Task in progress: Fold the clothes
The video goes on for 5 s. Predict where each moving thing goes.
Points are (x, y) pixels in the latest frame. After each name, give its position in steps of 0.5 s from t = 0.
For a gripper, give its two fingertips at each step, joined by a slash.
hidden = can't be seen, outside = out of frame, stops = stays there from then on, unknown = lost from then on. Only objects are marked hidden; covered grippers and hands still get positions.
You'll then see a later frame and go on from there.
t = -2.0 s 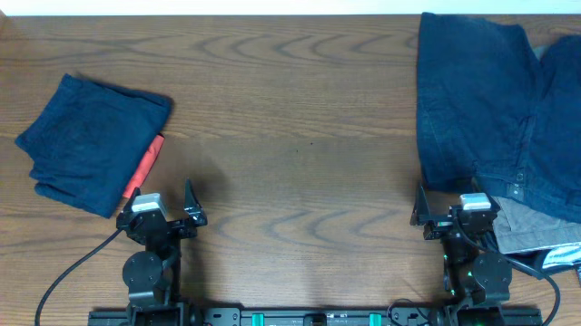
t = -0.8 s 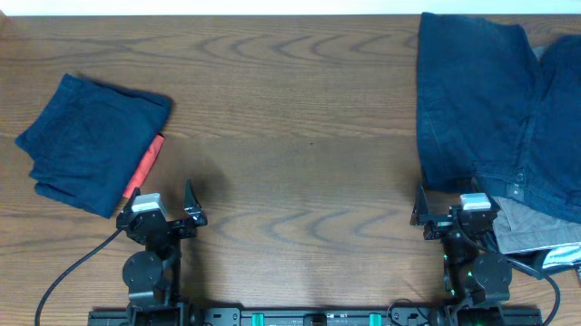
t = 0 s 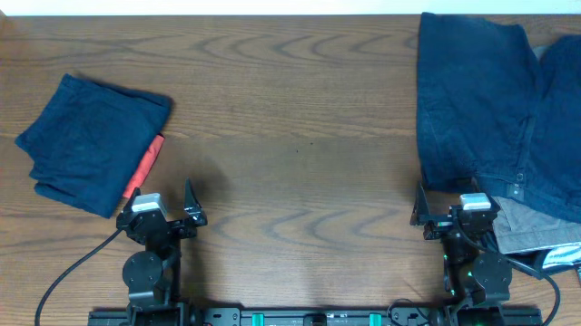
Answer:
navy blue shorts: (507, 114) (507, 114) (507, 114) (507, 114) (507, 114) (505, 117) (495, 129) (432, 149) (389, 146) stops
grey shorts: (540, 161) (540, 161) (540, 161) (540, 161) (540, 161) (540, 161) (538, 162) (525, 163) (513, 163) stops
black patterned garment: (522, 188) (522, 188) (522, 188) (522, 188) (522, 188) (522, 188) (519, 190) (495, 192) (477, 192) stops
robot's left gripper: (140, 189)/(188, 182) (149, 193)/(193, 185) (147, 195)/(194, 185) (150, 206)/(196, 193) (150, 206)/(196, 193) (150, 206)/(196, 193) (150, 206)/(196, 193) (150, 204)/(196, 190) (159, 199)/(202, 184) (208, 182)/(244, 167) (246, 174)/(276, 165)
robot's right gripper: (420, 183)/(470, 179) (424, 183)/(474, 181) (427, 158)/(479, 155) (421, 152)/(469, 147) (420, 168)/(456, 163) (441, 172)/(441, 172) (424, 150)/(424, 150) (301, 140)/(301, 140) (277, 137)/(315, 123) (420, 138)/(468, 150) (442, 149)/(489, 167)

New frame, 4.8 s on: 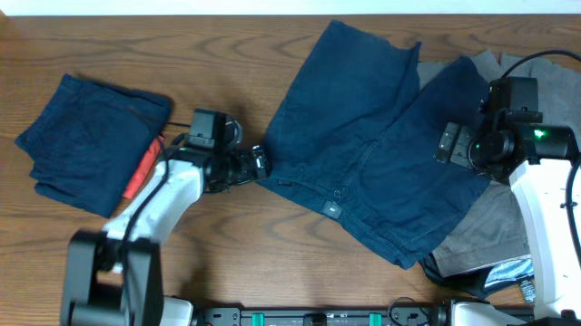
navy blue shorts: (389, 146) (388, 142) (366, 135) (333, 124) (308, 128) (287, 142) (275, 149) stops
grey shorts: (513, 163) (512, 163) (507, 162) (500, 162) (495, 161) (491, 161) (490, 162) (493, 163) (510, 179) (536, 205) (536, 203)
black patterned garment: (477, 192) (475, 191) (467, 188) (458, 184) (451, 182) (447, 182) (446, 181) (448, 181) (465, 190) (492, 205) (488, 203)
robot's left gripper: (237, 176)/(272, 166) (266, 174)/(267, 173) (185, 86)/(204, 79) (229, 186)/(265, 169) (283, 208)/(288, 206) (200, 214)/(201, 213) (197, 209)/(198, 208) (202, 210)/(203, 209) stops
robot's right gripper: (442, 149)/(489, 166) (443, 149)/(491, 167) (447, 152)/(495, 169) (447, 152)/(495, 170) (447, 153)/(496, 171) (451, 156)/(485, 166) (408, 125)/(409, 125) (373, 122)/(375, 121) (466, 121)/(470, 122) (557, 160)/(562, 165) (463, 132)/(476, 139)

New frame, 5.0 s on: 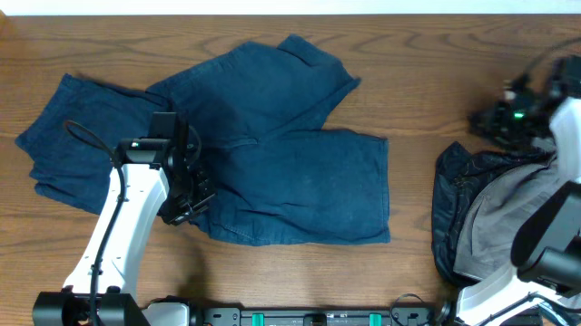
navy blue shorts: (275, 149) (273, 151) (273, 151) (273, 151) (274, 153) (274, 154) (274, 154) (274, 154) (284, 147) (298, 150) (301, 154)
robot's left gripper: (202, 210)/(203, 209) (184, 224)/(220, 204) (173, 246)/(205, 219) (182, 234)/(191, 224) (186, 235)/(187, 234) (184, 230)/(184, 228) (184, 229)/(184, 229) (184, 230)/(185, 229) (215, 232)/(215, 231) (223, 242)/(223, 241) (192, 203)/(193, 202)
robot's right gripper: (463, 132)/(476, 139) (417, 172)/(431, 180) (411, 167)/(425, 175) (412, 166)/(426, 175) (404, 191)/(415, 201) (374, 229)/(385, 238) (372, 241)/(388, 257) (376, 234)/(382, 240) (417, 200)/(417, 200) (471, 173)/(471, 173) (432, 98)/(432, 98)

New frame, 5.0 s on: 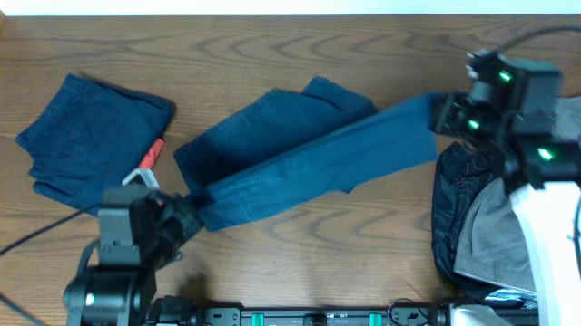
navy blue shorts: (301, 154) (295, 145) (289, 145) (284, 145) (284, 145) (299, 146) (309, 147) (308, 160) (292, 170) (282, 172) (282, 174)
robot's left gripper: (192, 203)/(193, 202) (181, 161)/(181, 160) (165, 160)/(180, 141) (150, 193)/(176, 161) (182, 206)/(208, 175) (187, 196)/(213, 166) (203, 176)/(224, 156) (219, 185)/(220, 184) (206, 170)/(207, 170) (217, 162)/(218, 161) (216, 163)/(217, 162)
robot's right gripper: (432, 98)/(432, 98) (385, 63)/(385, 63) (355, 59)/(380, 59) (345, 85)/(361, 83) (345, 136)/(359, 134) (380, 153)/(389, 153) (387, 148)/(398, 149) (371, 137)/(371, 137) (311, 187)/(312, 186) (259, 220)/(263, 216) (273, 189)/(281, 183)

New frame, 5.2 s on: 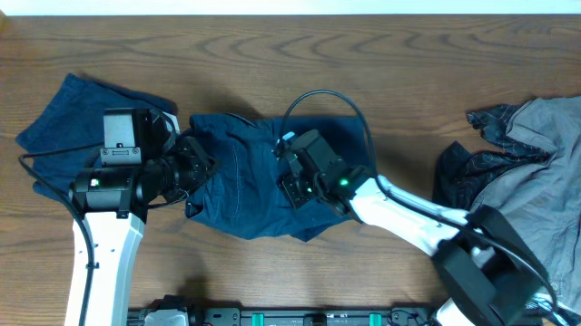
navy blue shorts: (281, 174) (282, 177) (290, 186) (294, 187) (297, 186) (299, 186) (301, 186) (303, 190) (329, 185) (332, 184) (332, 197)
robot's left gripper: (215, 163)/(216, 162) (230, 139)/(231, 138) (256, 146)/(257, 145) (269, 147)/(270, 146) (311, 154)/(313, 153) (277, 128)/(297, 119) (254, 139)/(275, 131) (250, 183)/(271, 175) (262, 191)/(288, 182) (252, 117)/(276, 111) (258, 189)/(262, 188)
robot's right gripper: (278, 185)/(286, 180) (245, 217)/(250, 212) (311, 168)/(320, 165) (349, 199)/(357, 198) (348, 198)/(355, 196) (375, 189)/(384, 189) (336, 170)/(345, 167) (339, 232)/(343, 231) (379, 182)/(390, 182) (366, 178)/(378, 178) (361, 193)/(378, 191)

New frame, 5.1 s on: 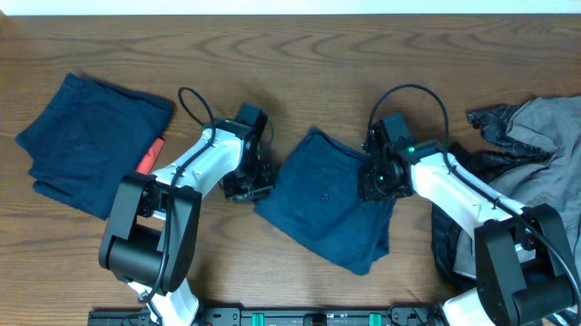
navy blue shorts: (331, 200) (340, 197) (340, 197) (340, 198) (328, 187) (272, 166) (190, 144) (109, 122) (88, 121) (83, 125) (80, 127)
robot's left gripper: (259, 202)/(264, 201) (243, 197)/(272, 182) (267, 161)/(300, 156) (286, 172)/(316, 168) (307, 177)/(308, 177) (208, 110)/(209, 109) (64, 86)/(65, 85) (47, 125)/(60, 113) (19, 132)/(56, 97) (106, 118)/(144, 93) (191, 198)/(235, 188)
robot's right gripper: (361, 190)/(380, 188) (364, 178)/(386, 177) (365, 180)/(388, 178) (365, 180)/(388, 179) (368, 184)/(389, 183) (391, 147)/(417, 146) (392, 155)/(418, 153) (392, 155)/(419, 153) (391, 154)/(420, 153) (385, 142)/(416, 140) (373, 165)/(416, 163)

